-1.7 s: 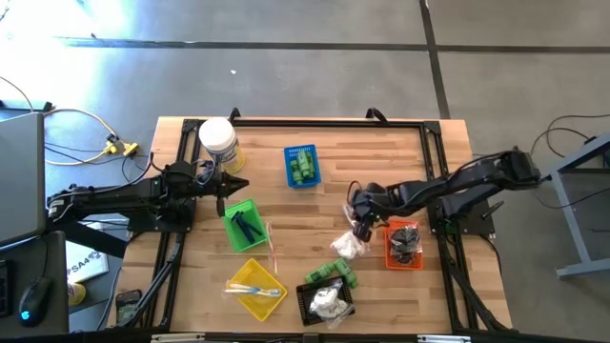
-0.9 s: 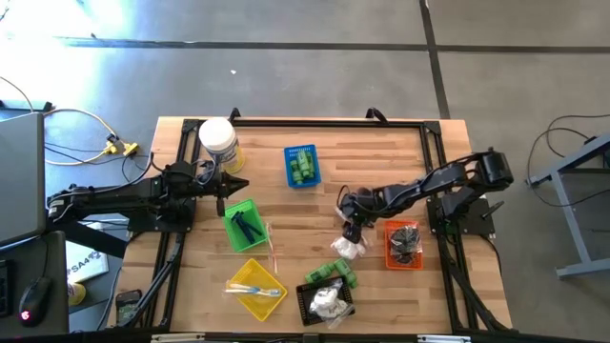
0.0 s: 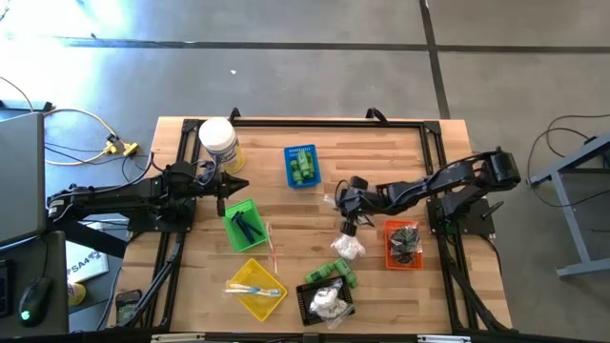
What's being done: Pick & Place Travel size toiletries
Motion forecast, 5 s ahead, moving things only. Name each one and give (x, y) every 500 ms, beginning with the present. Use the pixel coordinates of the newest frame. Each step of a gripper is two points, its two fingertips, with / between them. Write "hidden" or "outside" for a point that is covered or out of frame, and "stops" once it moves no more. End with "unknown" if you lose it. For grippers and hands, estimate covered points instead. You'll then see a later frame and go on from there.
plastic-wrapped toothbrush: (343, 209) (327, 206) (311, 203) (302, 202) (297, 199) (293, 197) (291, 197) hidden hidden hidden hidden
robot's left gripper: (249, 182)/(249, 183) (255, 192)/(255, 194) (275, 182)/(275, 199) (291, 185)/(291, 204) (296, 189)/(292, 210) (304, 192)/(300, 212) (301, 205)/(300, 208) (297, 206)/(296, 207) (274, 209)/(274, 210) (247, 238)/(247, 239) (239, 265)/(239, 266)
robot's right gripper: (334, 208)/(334, 207) (315, 200)/(315, 199) (310, 195)/(310, 194) (296, 205)/(296, 204) (292, 202)/(292, 201) (286, 199)/(286, 198) (286, 198)/(286, 197) (287, 208)/(286, 197) (291, 212)/(290, 195) (319, 200)/(319, 195) (326, 196)/(326, 196)

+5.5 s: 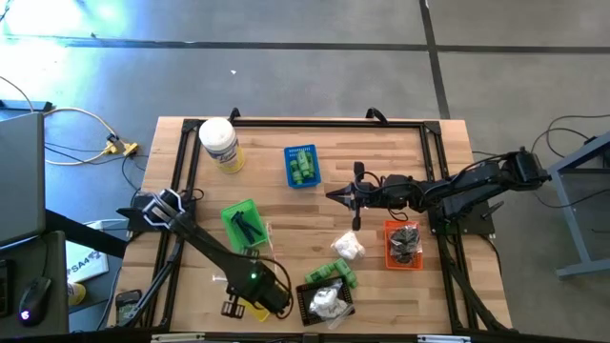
robot's left gripper: (236, 282)/(236, 283) (240, 284)/(239, 285) (242, 280)/(238, 291) (247, 274)/(242, 288) (274, 247)/(273, 248) (282, 201)/(282, 201) (265, 190)/(265, 190) (257, 183)/(257, 183) stops
robot's right gripper: (326, 195)/(326, 195) (326, 195)/(326, 194) (326, 195)/(326, 194) (326, 195)/(326, 195) (339, 195)/(339, 194) (354, 193)/(354, 193) (358, 184)/(358, 184) (355, 180)/(355, 180) (348, 182)/(348, 182) stops

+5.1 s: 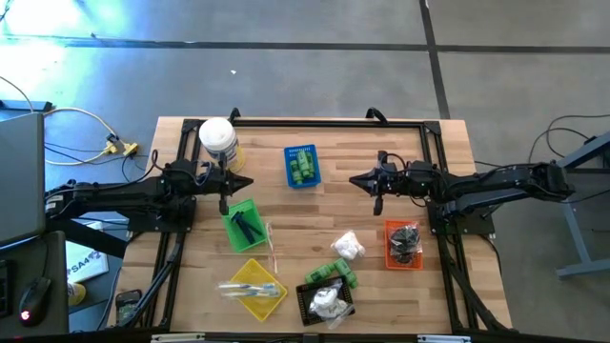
bag of white cotton balls: (348, 246) (348, 246) (348, 246) (348, 246) (348, 246) (348, 246) (347, 245) (346, 245) (339, 240) (327, 252) (322, 271)
robot's right gripper: (349, 179)/(349, 179) (349, 183)/(349, 183) (351, 193)/(351, 193) (355, 242)/(350, 228) (359, 257)/(355, 242) (366, 260)/(364, 246) (363, 256)/(362, 243) (361, 255)/(361, 254) (349, 243)/(349, 243) (335, 253)/(335, 252) (331, 287)/(331, 287)

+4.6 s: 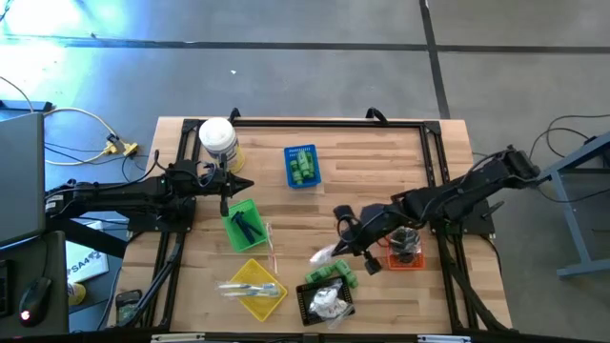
bag of white cotton balls: (325, 255) (321, 275) (320, 288) (319, 290) (319, 291) (318, 285) (309, 265) (305, 255) stops
robot's right gripper: (332, 256)/(332, 256) (333, 290)/(333, 290) (328, 287)/(328, 287) (327, 292)/(327, 292) (334, 301)/(333, 298) (353, 308)/(345, 297) (362, 284)/(355, 272) (329, 246)/(326, 235) (314, 262)/(308, 251) (322, 266)/(318, 253) (319, 272)/(316, 258)

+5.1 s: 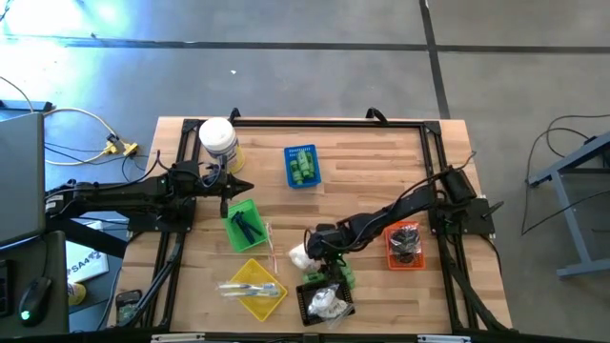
bag of white cotton balls: (303, 255) (300, 252) (317, 258) (339, 275) (341, 290) stops
robot's right gripper: (318, 271)/(316, 257) (314, 257)/(314, 256) (318, 256)/(318, 256) (360, 274)/(360, 274) (352, 291)/(352, 291) (349, 298)/(348, 297) (349, 302)/(343, 291) (348, 260)/(343, 249) (344, 210)/(344, 210) (338, 195)/(338, 195) (337, 197)/(337, 197)

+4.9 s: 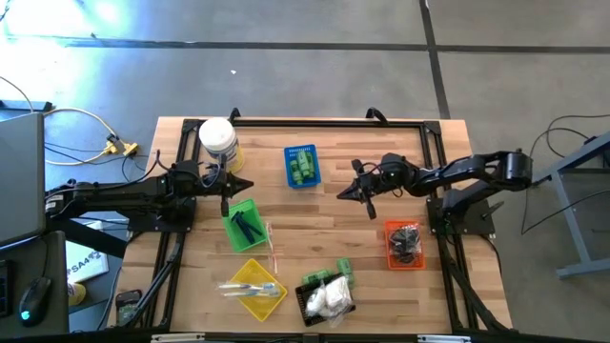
small green bottle: (345, 273) (345, 273) (345, 273) (347, 275) (362, 277) (378, 278) (376, 278) (376, 278) (376, 278) hidden hidden
small green bottle: (317, 277) (317, 277) (317, 277) (318, 276) (322, 269) (325, 256) stops
robot's right gripper: (337, 197)/(337, 197) (335, 208)/(335, 208) (336, 236)/(336, 235) (325, 267)/(325, 267) (340, 273)/(340, 273) (338, 258)/(338, 258) (374, 279)/(369, 271) (377, 281)/(367, 265) (381, 282)/(370, 267) (377, 282)/(368, 271) (370, 283)/(364, 275)

